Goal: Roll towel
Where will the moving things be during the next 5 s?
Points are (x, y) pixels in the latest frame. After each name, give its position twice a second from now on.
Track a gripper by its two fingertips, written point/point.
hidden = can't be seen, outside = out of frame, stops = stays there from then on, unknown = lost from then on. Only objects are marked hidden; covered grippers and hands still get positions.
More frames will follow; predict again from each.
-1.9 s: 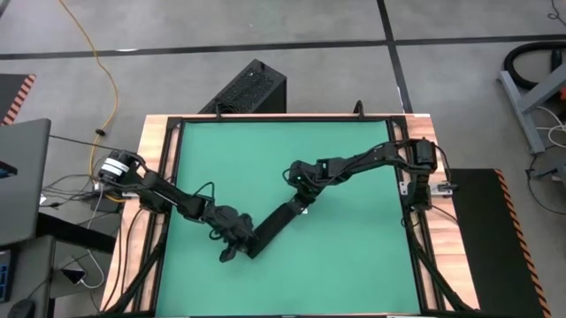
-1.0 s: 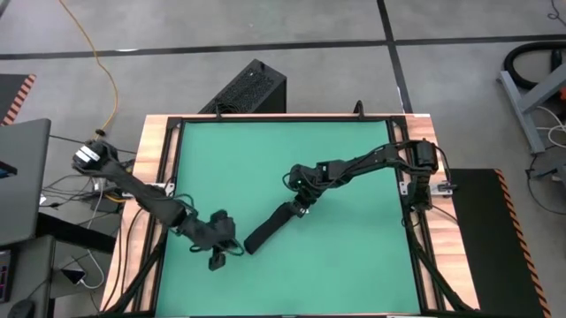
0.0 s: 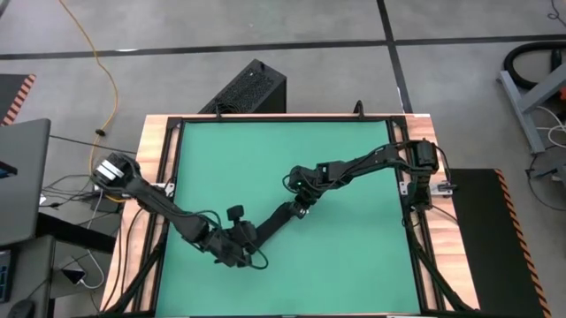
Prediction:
black folded towel with white tag: (270, 228) (270, 229) (272, 230) (272, 231) (272, 233) (270, 234) (268, 226) (267, 221) (266, 220) (265, 220) (267, 214)
robot's left gripper: (262, 233)/(262, 233) (260, 241)/(260, 241) (260, 245)/(260, 245) (258, 246)/(258, 246) (257, 245)/(257, 245) (256, 247)/(256, 247) (247, 231)/(247, 231) (253, 208)/(253, 208) (258, 222)/(258, 222) stops
robot's right gripper: (295, 208)/(295, 208) (296, 208)/(296, 208) (297, 208)/(298, 207) (299, 200)/(300, 195) (277, 215)/(276, 214) (275, 219)/(275, 218) (282, 212)/(282, 212) (282, 210)/(282, 210) (282, 210)/(282, 209) (282, 210)/(282, 209) (276, 197)/(276, 196)

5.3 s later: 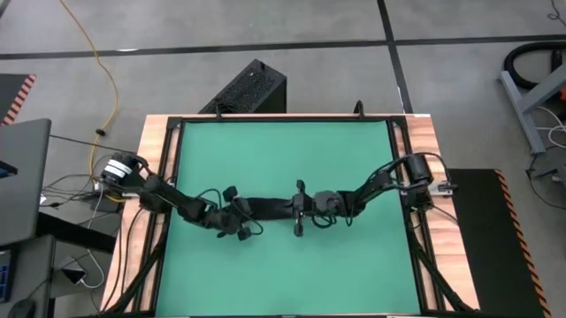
robot's left gripper: (253, 209)/(253, 209) (255, 208)/(255, 208) (256, 197)/(256, 197) (256, 202)/(256, 202) (254, 205)/(254, 205) (260, 209)/(260, 209) (240, 192)/(240, 192) (222, 175)/(222, 175) (220, 174)/(220, 174) (224, 193)/(224, 193) (225, 193)/(225, 193)
robot's right gripper: (274, 205)/(274, 204) (275, 201)/(275, 200) (276, 203)/(276, 203) (276, 203)/(276, 203) (276, 203)/(276, 202) (275, 197)/(276, 195) (315, 188)/(315, 187) (351, 172)/(351, 171) (366, 162)/(367, 161) (361, 182)/(361, 181) (356, 186)/(356, 185)

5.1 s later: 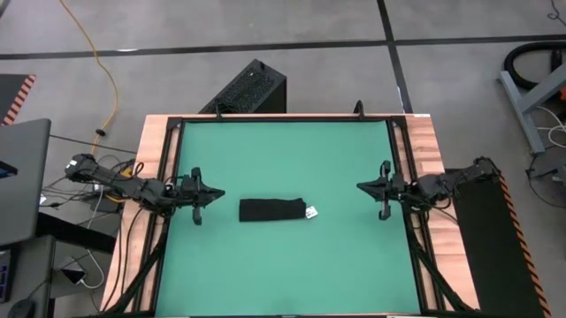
robot's left gripper: (225, 192)/(225, 192) (225, 192)/(225, 192) (225, 192)/(225, 192) (222, 179)/(222, 179) (221, 186)/(221, 186) (222, 194)/(222, 194) stops

